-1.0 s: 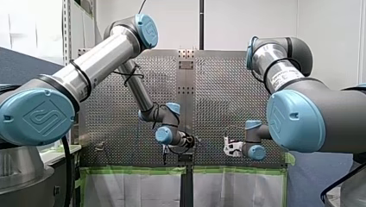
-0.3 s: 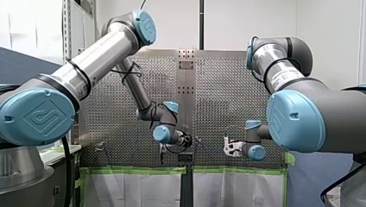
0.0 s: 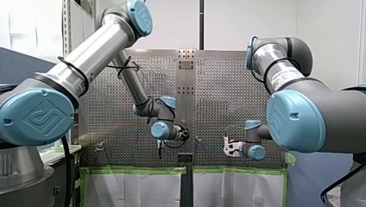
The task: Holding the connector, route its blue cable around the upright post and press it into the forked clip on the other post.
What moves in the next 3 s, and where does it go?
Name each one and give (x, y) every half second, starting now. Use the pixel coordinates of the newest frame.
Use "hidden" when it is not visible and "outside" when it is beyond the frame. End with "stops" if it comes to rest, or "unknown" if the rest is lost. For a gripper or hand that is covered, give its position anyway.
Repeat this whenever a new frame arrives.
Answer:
robot's left gripper: (188, 135) (180, 128) (175, 123) (170, 119) (164, 117) (160, 108) (160, 101)
robot's right gripper: (234, 145) (233, 144) (232, 144) (232, 145) (232, 145) (235, 144) (233, 133)

